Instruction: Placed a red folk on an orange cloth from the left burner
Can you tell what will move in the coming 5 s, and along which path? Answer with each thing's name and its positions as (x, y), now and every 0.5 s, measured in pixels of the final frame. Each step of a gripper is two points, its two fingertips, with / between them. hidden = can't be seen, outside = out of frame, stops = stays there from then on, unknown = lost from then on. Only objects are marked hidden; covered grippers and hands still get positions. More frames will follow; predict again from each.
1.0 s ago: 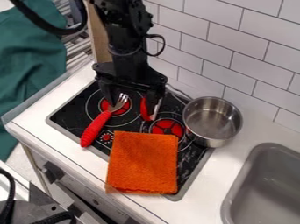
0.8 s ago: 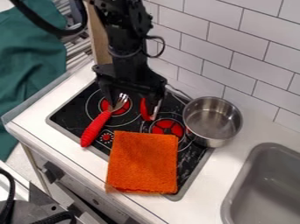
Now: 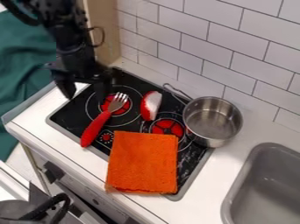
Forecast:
red-handled fork: (103, 121) (103, 121) (103, 121) (103, 121) (103, 121) (104, 121) (108, 117) (105, 109) (102, 102) (97, 132) (123, 159)
black robot gripper: (69, 98)/(103, 102) (59, 117)/(90, 122) (61, 128)/(92, 132) (69, 131)/(102, 138) (76, 133)/(108, 141) (83, 130)/(110, 137) (91, 124)/(109, 130) (88, 118)/(107, 124) (85, 112)/(104, 118) (74, 144)/(94, 151) (101, 171)/(120, 180)

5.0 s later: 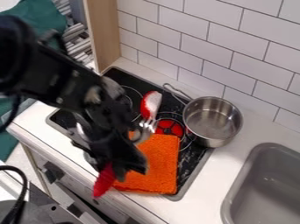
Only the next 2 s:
red-handled fork: (123, 159) (144, 161) (156, 155) (148, 155) (140, 156)
black robot gripper: (101, 171)/(120, 180) (123, 173)/(144, 181) (135, 166)/(157, 172) (125, 158)/(155, 165) (114, 150)/(152, 158)

